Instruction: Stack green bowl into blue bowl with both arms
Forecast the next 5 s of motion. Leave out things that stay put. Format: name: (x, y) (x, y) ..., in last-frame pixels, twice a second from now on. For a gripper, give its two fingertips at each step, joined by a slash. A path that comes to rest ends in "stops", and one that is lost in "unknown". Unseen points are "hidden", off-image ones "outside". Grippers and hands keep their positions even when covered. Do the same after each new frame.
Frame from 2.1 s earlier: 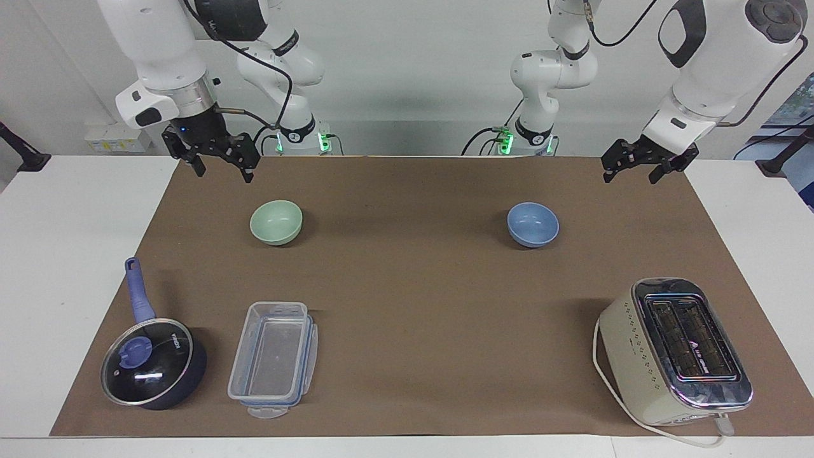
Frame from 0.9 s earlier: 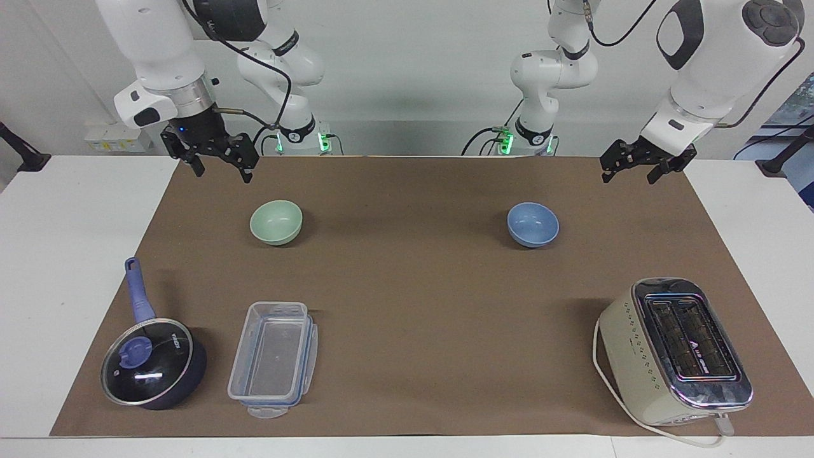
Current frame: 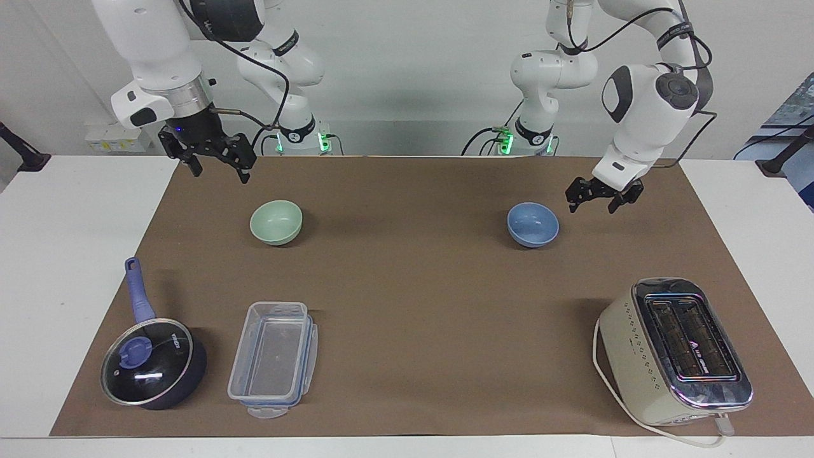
blue bowl: (533, 225) (533, 225) (530, 226) (521, 228) (484, 218) (435, 215) stops
robot's left gripper: (576, 209)/(613, 209) (553, 226)/(586, 226) (538, 232)/(557, 231) (551, 229)/(552, 229) (508, 222)/(510, 222) (456, 219)/(457, 219) (452, 222)/(472, 223) (520, 221)/(555, 222) (593, 192)/(633, 192) (608, 179)/(650, 179) (611, 181)/(653, 180)
robot's right gripper: (200, 172)/(244, 179) (200, 172)/(244, 179) (200, 172)/(244, 179) (199, 172)/(244, 179) (196, 172)/(240, 179) (195, 172)/(239, 179) (195, 172)/(239, 179) (200, 178)/(243, 185) (216, 206)/(254, 211) (231, 227)/(265, 229) (232, 231)/(264, 229)

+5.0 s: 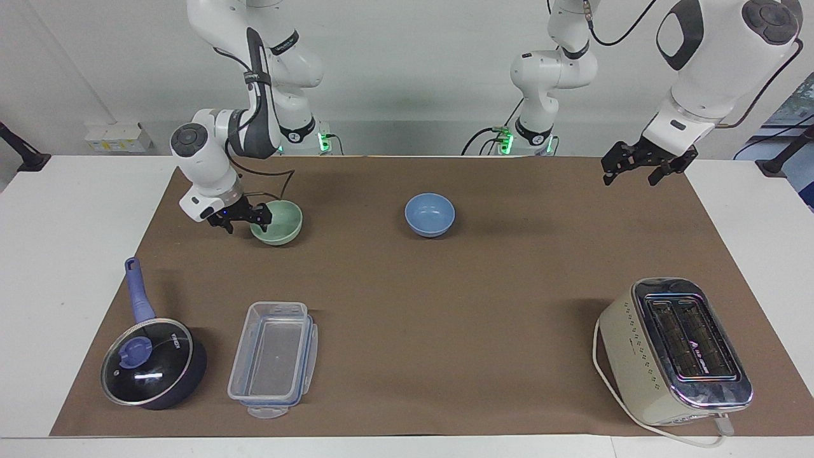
green bowl: (276, 223) (276, 223) (288, 215) (337, 205) (388, 196) (415, 197) (427, 205) stops
robot's right gripper: (232, 231)/(264, 230) (249, 230)/(257, 230) (265, 219)/(267, 219) (312, 210)/(313, 210) (363, 201)/(365, 200) (397, 202)/(399, 202) (403, 210)/(404, 210) (409, 212)/(411, 211) stops

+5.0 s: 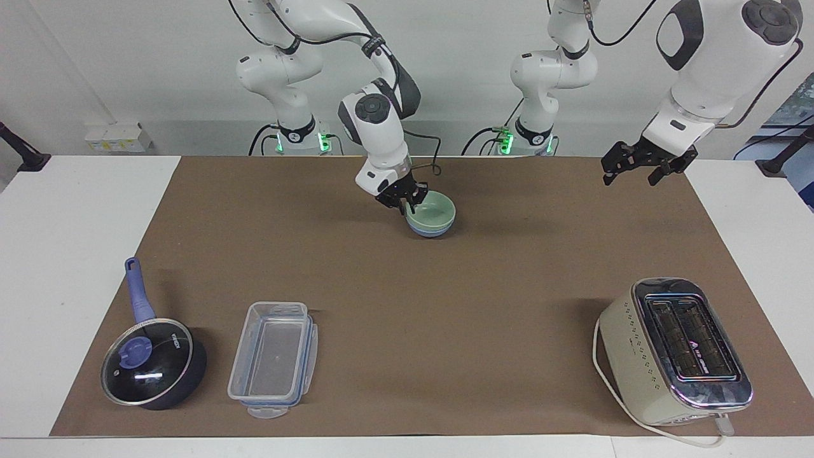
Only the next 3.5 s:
robot's right gripper: (404, 213)/(413, 211) (355, 200)/(388, 198) (262, 183)/(303, 184) (227, 182)/(273, 187) (219, 178)/(264, 184) stops

